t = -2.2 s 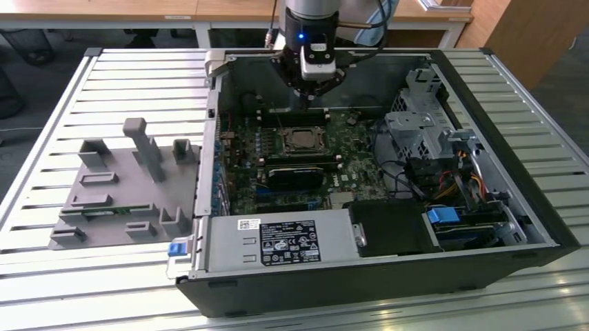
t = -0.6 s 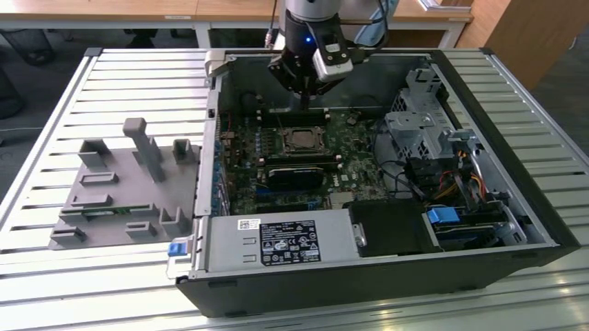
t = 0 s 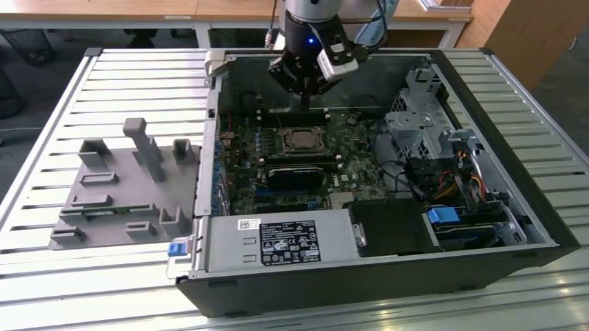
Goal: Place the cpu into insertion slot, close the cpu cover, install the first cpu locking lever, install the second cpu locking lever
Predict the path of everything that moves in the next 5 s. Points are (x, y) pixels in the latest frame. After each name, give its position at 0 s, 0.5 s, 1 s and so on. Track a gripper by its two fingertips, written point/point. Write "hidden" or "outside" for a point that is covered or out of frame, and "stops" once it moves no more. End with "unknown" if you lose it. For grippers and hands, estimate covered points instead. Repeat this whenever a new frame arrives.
gripper: (306, 124)/(306, 124) (306, 124)/(306, 124) (300, 125)/(300, 125) (294, 128)/(294, 128) (286, 130)/(286, 130) (281, 131)/(281, 131) (277, 131)/(277, 131) (273, 131)/(273, 131) (271, 131)/(271, 131) stops

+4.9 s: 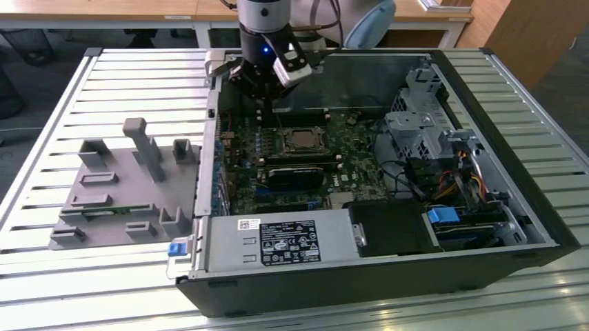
metal cpu locking lever: (280, 120) (280, 120) (280, 119) (282, 119) (289, 119) (295, 120) stops
gripper: (269, 128)/(269, 128) (269, 126)/(269, 126) (270, 125)/(269, 126) (275, 125)/(275, 125) (285, 124)/(285, 124) (296, 123)/(296, 123) (300, 123)/(299, 123) (300, 124)/(300, 124) stops

